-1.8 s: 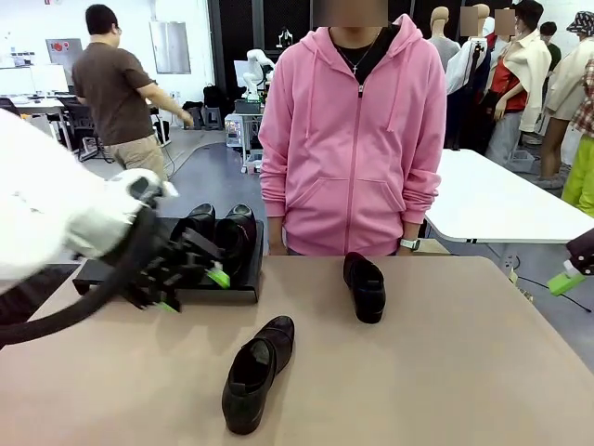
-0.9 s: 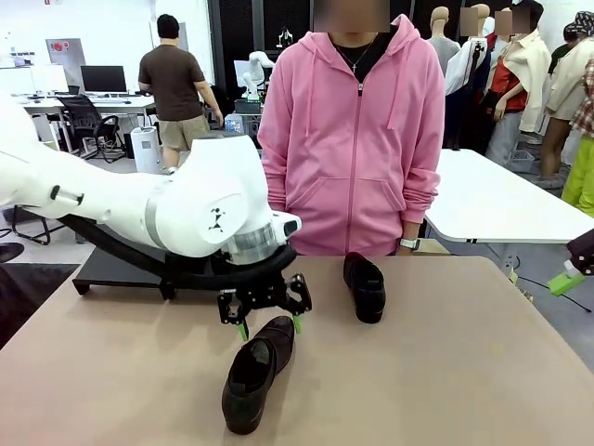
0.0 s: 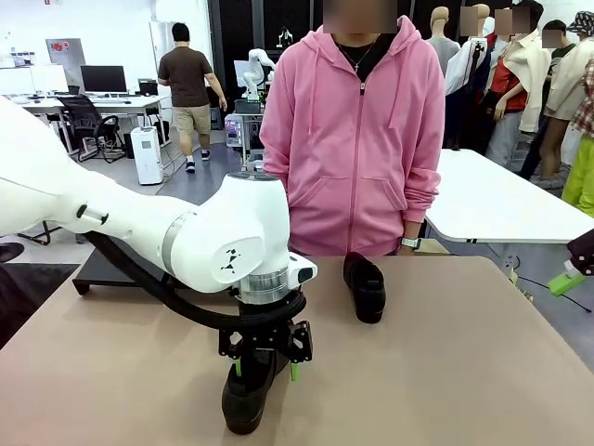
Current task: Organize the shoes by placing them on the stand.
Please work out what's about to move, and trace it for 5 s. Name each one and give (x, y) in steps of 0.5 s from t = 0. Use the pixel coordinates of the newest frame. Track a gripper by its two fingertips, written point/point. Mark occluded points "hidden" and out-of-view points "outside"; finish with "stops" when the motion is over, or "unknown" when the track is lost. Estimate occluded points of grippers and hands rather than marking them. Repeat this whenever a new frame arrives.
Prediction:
black leather shoe: (257, 374) (257, 374) (257, 374) (256, 365) (208, 347) (90, 333) (44, 328) (27, 299) (34, 252) (70, 217) (99, 226)
robot's left gripper: (294, 377)/(245, 373) (294, 378)/(256, 375) (282, 380)/(268, 379) (274, 377)/(272, 376) (255, 321)/(253, 321) (107, 285)/(104, 286) (63, 308)/(60, 309) (58, 282)/(55, 283) (29, 224)/(27, 224) (79, 220)/(78, 220) (108, 227)/(106, 227)

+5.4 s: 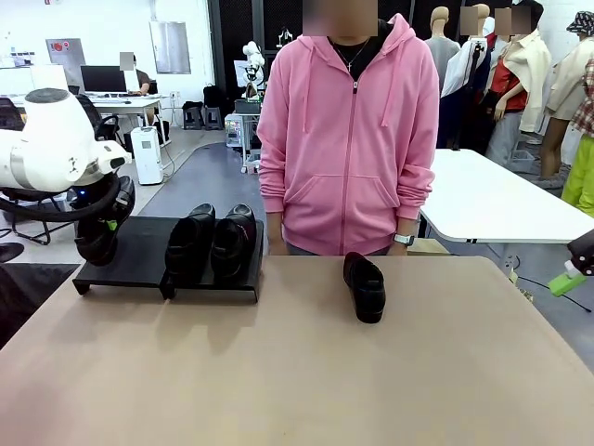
black leather shoe: (104, 221) (110, 235) (113, 240) stops
robot's left gripper: (111, 226)/(110, 226) (118, 232)/(113, 232) (128, 227)/(105, 224) (142, 208)/(106, 204) (116, 225)/(86, 242) (111, 270)/(83, 300) (113, 260)/(86, 289) stops
robot's right gripper: outside/(553, 291) outside/(553, 291) outside/(553, 291) outside/(553, 292) outside/(553, 292) outside/(553, 292) outside/(553, 292) outside/(553, 292) outside/(551, 292) (449, 269)/(400, 259) (404, 252)/(362, 253)

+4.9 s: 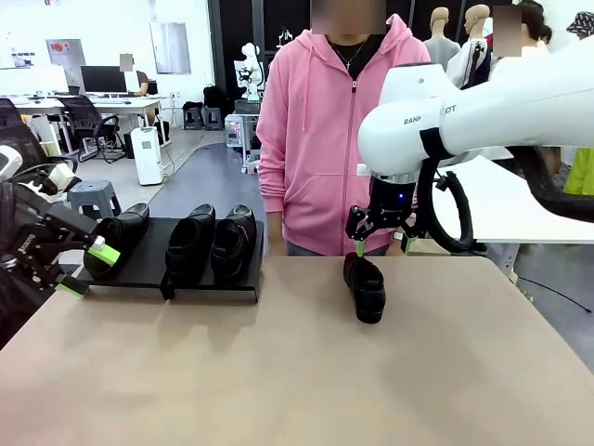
black leather shoe: (366, 287) (366, 287) (366, 287) (365, 287) (364, 287) (363, 287) (374, 274) (398, 305) (377, 322) (344, 332) (311, 333)
robot's right gripper: (404, 252)/(362, 253) (400, 254)/(359, 255) (378, 279)/(341, 277) (372, 287)/(337, 286) (361, 286)/(342, 286) (353, 289)/(351, 289) (361, 276)/(360, 276) (392, 298)/(390, 298) (393, 311)/(391, 311) (332, 331)/(330, 331) (293, 335)/(291, 336)

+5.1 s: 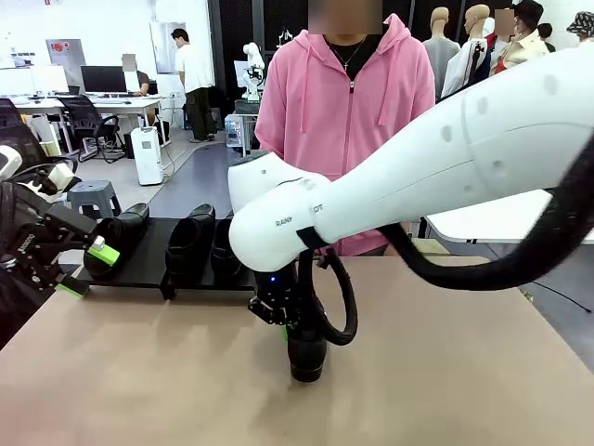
black leather shoe: (304, 333) (281, 334) (278, 343) stops
robot's left gripper: (113, 261)/(85, 290) (113, 261)/(85, 290) (113, 261)/(85, 290) (113, 261)/(84, 289) (113, 261)/(84, 289) (113, 261)/(84, 289) (113, 261)/(84, 290) (113, 261)/(84, 290) (117, 262)/(87, 290) (262, 284)/(214, 301) (271, 275)/(225, 284)
robot's right gripper: (290, 337)/(288, 338) (268, 340)/(265, 340) (278, 339)/(254, 341) (334, 299)/(284, 293) (467, 304)/(417, 276) (499, 309)/(460, 279) (505, 308)/(465, 276) stops

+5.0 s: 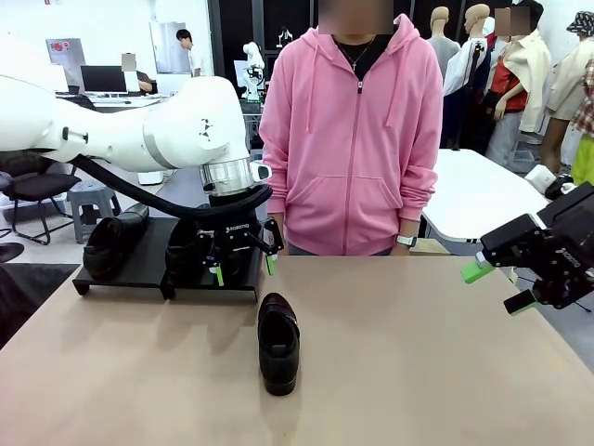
black leather shoe: (278, 343) (278, 343) (278, 343) (278, 343) (278, 343) (279, 343) (279, 342) (283, 300) (198, 241) (102, 257) (104, 241)
robot's left gripper: (271, 275)/(225, 284) (276, 293)/(233, 294) (280, 314)/(236, 312) (287, 337)/(242, 333) (279, 344)/(239, 340) (270, 345)/(252, 343) (264, 341)/(262, 341) (266, 292)/(265, 291) (174, 236)/(172, 236) (79, 257)/(77, 258) (95, 257)/(93, 257)

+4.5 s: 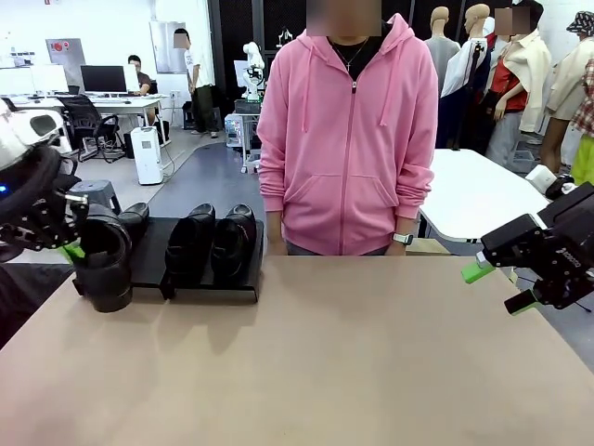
black leather shoe: (102, 257) (104, 241) (105, 224) (110, 212) (125, 218) (140, 225) (147, 232) (143, 242) stops
robot's left gripper: (79, 257)/(77, 258) (95, 257)/(93, 257) (62, 222)/(61, 222) (90, 209)/(89, 209) (108, 212)/(107, 212) (123, 221)/(122, 221) (127, 226)/(125, 226) (134, 222)/(117, 224) (148, 209)/(115, 214) (158, 197)/(129, 211) (163, 268)/(127, 289)

